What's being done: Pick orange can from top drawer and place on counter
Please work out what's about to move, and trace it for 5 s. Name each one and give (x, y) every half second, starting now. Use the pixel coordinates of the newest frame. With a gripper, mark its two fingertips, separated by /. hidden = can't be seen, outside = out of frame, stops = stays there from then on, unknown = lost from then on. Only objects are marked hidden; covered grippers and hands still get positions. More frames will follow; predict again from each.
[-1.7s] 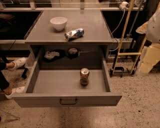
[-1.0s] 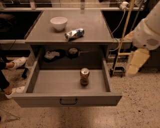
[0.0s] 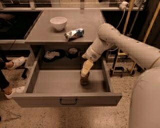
orange can: (84, 77) (84, 77) (84, 77) (84, 77) (84, 77) (84, 77) (84, 77) (84, 74) (84, 67) (83, 52) (82, 37)
robot gripper with yellow fingers: (83, 75)/(83, 56) (84, 78)/(84, 60) (87, 81)/(88, 63) (88, 85)/(91, 65) (86, 87)/(88, 67) (85, 86)/(86, 68) (84, 83)/(85, 71) (84, 79)/(84, 71) (84, 71)/(84, 64) (82, 55)/(82, 48) (80, 40)/(82, 33)

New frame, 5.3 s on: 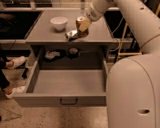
orange can: (82, 27) (86, 23) (89, 20) (94, 22) (100, 24) (99, 26) (99, 28) stops
robot gripper with yellow fingers: (80, 30)/(82, 24) (83, 26)/(85, 20) (86, 23)/(88, 17) (91, 25)/(93, 19) (96, 27)/(98, 22) (96, 29)/(97, 23) (96, 31)/(97, 25) (94, 31)/(97, 23) (92, 33)/(97, 20) (97, 33)/(104, 19) (103, 32)/(111, 17)

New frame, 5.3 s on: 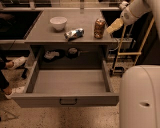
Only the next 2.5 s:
robot gripper with yellow fingers: (106, 32)/(115, 16) (110, 30)/(120, 14) (114, 28)/(125, 11) (119, 27)/(132, 8) (124, 28)/(143, 6) (128, 28)/(150, 3)

